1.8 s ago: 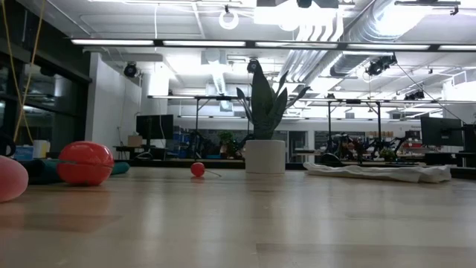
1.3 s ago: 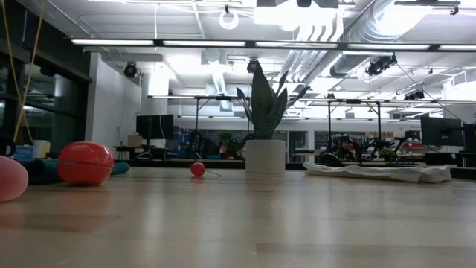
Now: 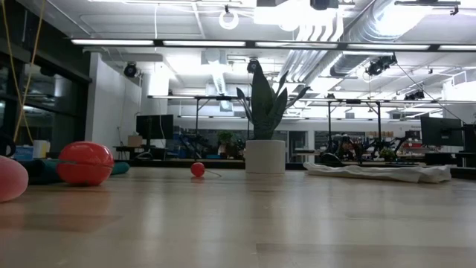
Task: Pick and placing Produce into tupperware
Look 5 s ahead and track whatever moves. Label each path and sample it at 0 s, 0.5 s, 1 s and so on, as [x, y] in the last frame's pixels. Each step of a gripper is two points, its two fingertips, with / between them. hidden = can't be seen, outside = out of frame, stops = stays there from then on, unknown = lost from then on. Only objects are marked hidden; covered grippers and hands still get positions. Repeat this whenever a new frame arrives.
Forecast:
robot's left gripper: outside [204, 6]/outside [198, 12]/[189, 3] [196, 14]/[191, 3] stops

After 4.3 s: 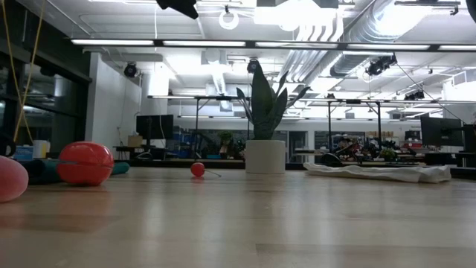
robot's left gripper: [195, 16]/[193, 4] [195, 16]/[193, 4] [195, 16]/[193, 4] [195, 16]/[193, 4] [195, 16]/[193, 4] [195, 16]/[193, 4] [193, 17]/[191, 5] [192, 18]/[190, 6] [182, 20]/[174, 5] [159, 30]/[146, 16] [160, 30]/[147, 16]

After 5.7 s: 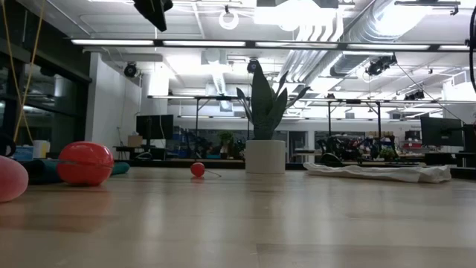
robot's left gripper: [163, 29]/[151, 14] [168, 26]/[158, 10] [191, 10]/outside outside outside [82, 35]/[67, 18] [87, 53]/[74, 37] [100, 68]/[88, 52] [119, 77]/[115, 67] [144, 111]/[142, 102] [165, 119]/[161, 114]

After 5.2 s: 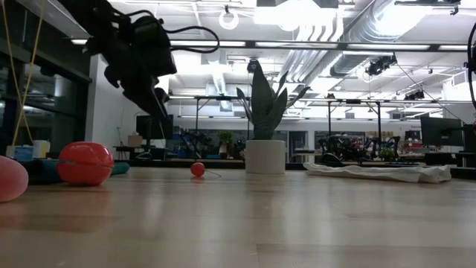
robot's left gripper: [170, 123]/[165, 118] [179, 139]/[170, 140] [197, 144]/[188, 145] [195, 161]/[184, 162] [201, 158]/[191, 161] [204, 157]/[195, 159] [205, 156]/[196, 159] [200, 164]/[191, 166] [204, 162]/[195, 163] [202, 166]/[195, 167] [209, 164]/[202, 165]

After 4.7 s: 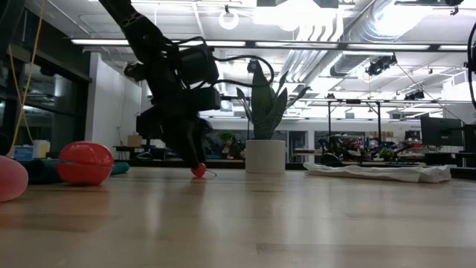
small red cherry with stem: [199, 170] [199, 170] [199, 170] [199, 170] [199, 170] [206, 156] [218, 132] [232, 107] [247, 71] [256, 42] hidden
robot's left gripper: [206, 165]/[200, 165] [205, 170]/[198, 171] [206, 170]/[199, 170] [205, 170]/[200, 170] [204, 170]/[200, 170] [205, 161]/[202, 160] [230, 125]/[227, 123] [232, 111]/[229, 108] [249, 74]/[247, 71] [259, 24]/[258, 20] outside

